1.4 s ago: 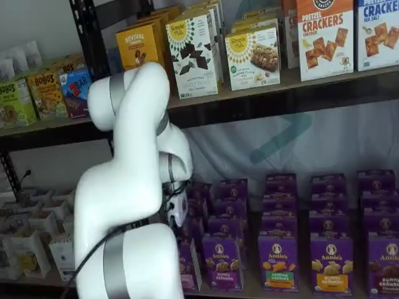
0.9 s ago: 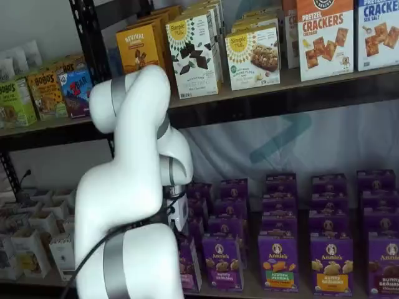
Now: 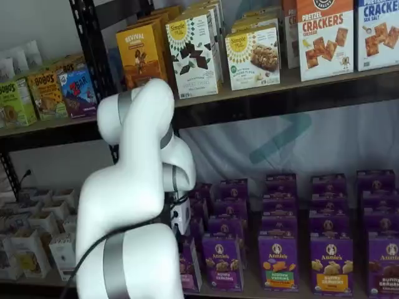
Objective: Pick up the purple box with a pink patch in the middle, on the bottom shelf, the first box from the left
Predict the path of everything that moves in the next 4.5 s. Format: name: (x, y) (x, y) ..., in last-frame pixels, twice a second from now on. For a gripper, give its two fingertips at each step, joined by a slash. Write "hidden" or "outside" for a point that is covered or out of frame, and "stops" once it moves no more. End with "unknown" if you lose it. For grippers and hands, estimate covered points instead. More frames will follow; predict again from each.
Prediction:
purple box with pink patch: (182, 265) (182, 265) (182, 265) (182, 265) (182, 265) (182, 265) (181, 266) (181, 267) (179, 269) (178, 273)
gripper: (180, 250)/(187, 233) (182, 255)/(189, 238) (182, 260)/(189, 242) (182, 260)/(187, 247) (182, 260)/(186, 248) (183, 259)/(186, 250) (182, 258)/(185, 250) (183, 256)/(185, 250) (179, 257)/(181, 251) (178, 257)/(180, 251)

